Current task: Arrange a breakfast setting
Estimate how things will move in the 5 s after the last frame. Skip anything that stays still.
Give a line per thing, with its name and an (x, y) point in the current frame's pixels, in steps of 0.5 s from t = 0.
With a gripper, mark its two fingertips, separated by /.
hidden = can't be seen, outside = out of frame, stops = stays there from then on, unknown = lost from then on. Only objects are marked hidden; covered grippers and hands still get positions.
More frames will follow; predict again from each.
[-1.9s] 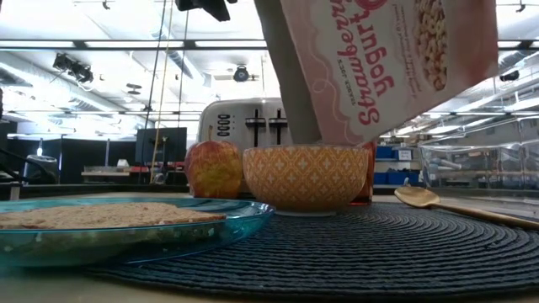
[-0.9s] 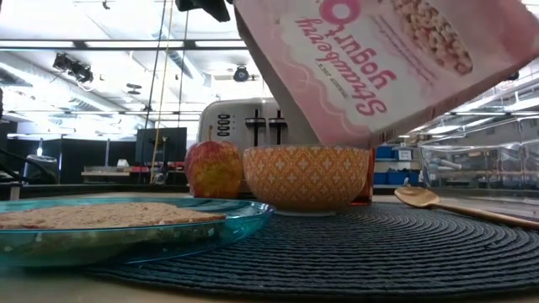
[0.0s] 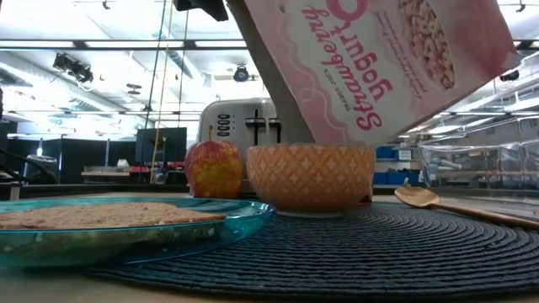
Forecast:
pink cereal box: (372, 35) (374, 27) (374, 22) (373, 21) (373, 23) (376, 23) (380, 21) (384, 20) (399, 8) (414, 1) (443, 0)
robot's left gripper: (223, 21)/(229, 1) (223, 21)/(229, 0) (223, 20)/outside (223, 20)/outside (223, 20)/outside (223, 20)/outside (223, 20)/outside (222, 19)/outside outside outside outside

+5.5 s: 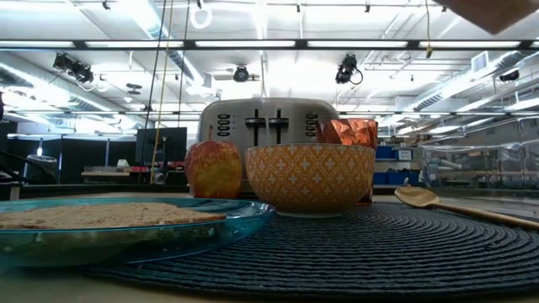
pink cereal box: (476, 0) hidden hidden hidden hidden hidden hidden (179, 17) (155, 40) (129, 82) (118, 117)
robot's left gripper: outside outside outside outside outside outside outside outside (139, 4)/(139, 4) (136, 62)/(136, 62) (121, 104)/(121, 104)

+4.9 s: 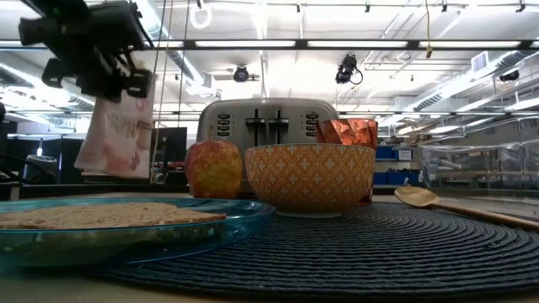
pink cereal box: (118, 116) (119, 121) (120, 126) stops
robot's left gripper: (122, 99)/(122, 99) (114, 121)/(121, 122) (112, 125)/(132, 127) (99, 110)/(120, 111) (167, 7)/outside outside outside outside (168, 24)/(167, 22) (148, 61)/(146, 59) (147, 84)/(145, 82)
robot's right gripper: outside outside outside outside outside outside outside outside (432, 21)/(429, 26) (422, 36)/(420, 41) (414, 69)/(411, 73)

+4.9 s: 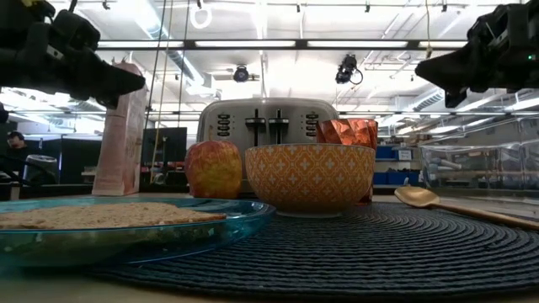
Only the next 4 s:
robot's left gripper: (147, 84)/(145, 82) (142, 74)/(140, 72) (132, 70)/(129, 68) (133, 69)/(131, 67) (134, 62)/(131, 60) stops
robot's right gripper: (413, 69)/(411, 73) (413, 78)/(411, 81) stops

